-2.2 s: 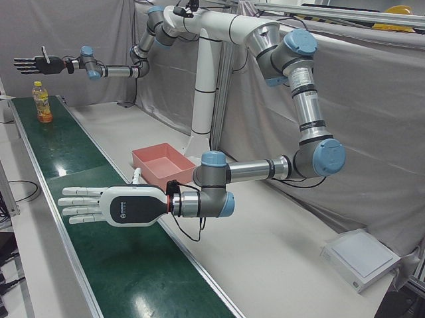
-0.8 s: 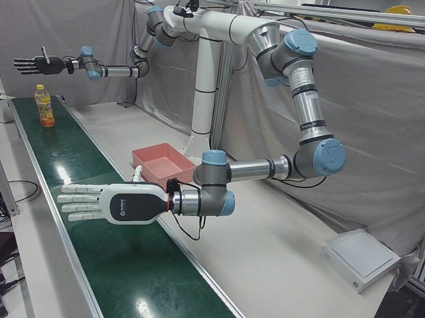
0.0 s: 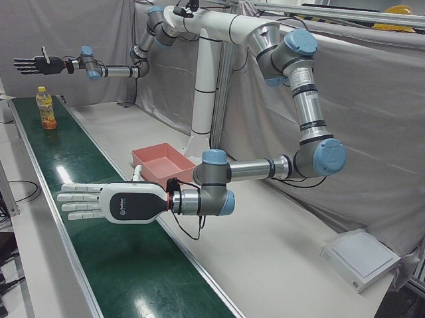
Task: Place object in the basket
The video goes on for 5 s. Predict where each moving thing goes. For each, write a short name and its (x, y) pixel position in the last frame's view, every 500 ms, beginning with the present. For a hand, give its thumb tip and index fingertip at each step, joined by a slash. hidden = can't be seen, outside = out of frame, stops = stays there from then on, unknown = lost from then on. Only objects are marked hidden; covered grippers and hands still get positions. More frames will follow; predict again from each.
yellow-capped drink bottle: (46, 109) (47, 110) (48, 112) (49, 113) (50, 115) (51, 117) (52, 118) (53, 120) (54, 122) (56, 123) (57, 125)

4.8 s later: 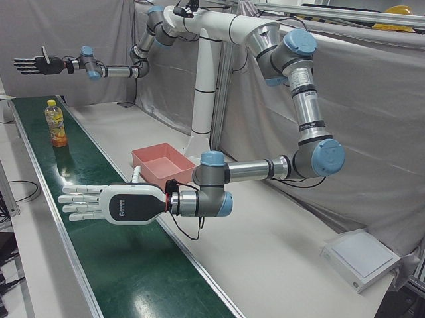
yellow-capped drink bottle: (56, 125) (58, 127) (59, 128) (60, 130) (61, 133) (62, 135) (63, 137) (65, 139) (66, 141) (68, 144) (70, 146)
right robot hand: (139, 167)/(63, 189) (138, 167)/(62, 189) (137, 167)/(62, 189) (137, 166)/(61, 188) (130, 161)/(56, 181) (124, 156)/(51, 174) (117, 150)/(45, 168) (110, 146)/(38, 164) (106, 144)/(35, 161) (104, 144)/(37, 160) (101, 145)/(34, 161)

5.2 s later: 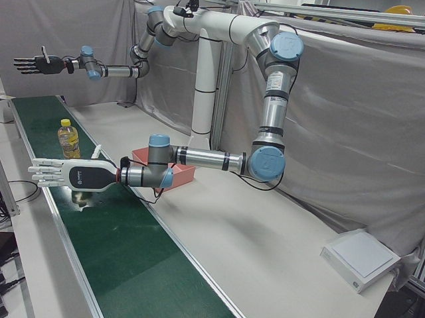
yellow-capped drink bottle: (70, 147) (71, 149) (73, 151) (74, 154) (81, 143) (88, 132) (107, 125) (128, 126) (141, 133) (154, 142) (167, 160)
right robot hand: (100, 146)/(33, 162) (97, 142)/(39, 154) (95, 139)/(46, 147) (92, 136)/(52, 140) (94, 126)/(60, 129) (96, 115)/(67, 118) (113, 110)/(89, 112) (133, 111)/(112, 114) (145, 118)/(126, 123) (158, 125)/(138, 131) (165, 122)/(129, 131)

